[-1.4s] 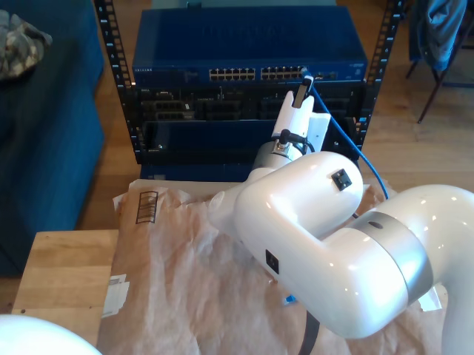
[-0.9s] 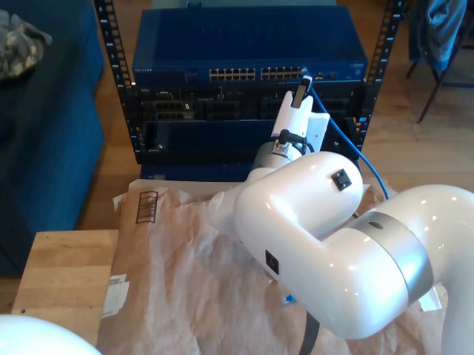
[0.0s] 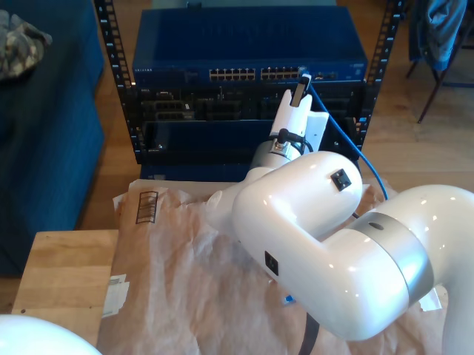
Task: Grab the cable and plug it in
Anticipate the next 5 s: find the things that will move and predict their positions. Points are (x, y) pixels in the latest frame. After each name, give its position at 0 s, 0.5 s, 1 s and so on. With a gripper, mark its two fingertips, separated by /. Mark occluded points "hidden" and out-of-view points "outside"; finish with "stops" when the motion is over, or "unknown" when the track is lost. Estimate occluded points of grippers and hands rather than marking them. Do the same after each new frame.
robot's right gripper: (306, 82)/(305, 85) (308, 82)/(307, 85) (306, 82)/(305, 85) (312, 80)/(311, 84) (308, 80)/(307, 84) (306, 79)/(306, 82) (303, 77)/(302, 81) (302, 76)/(300, 84) (317, 102)/(315, 126) (397, 97)/(401, 139) outside

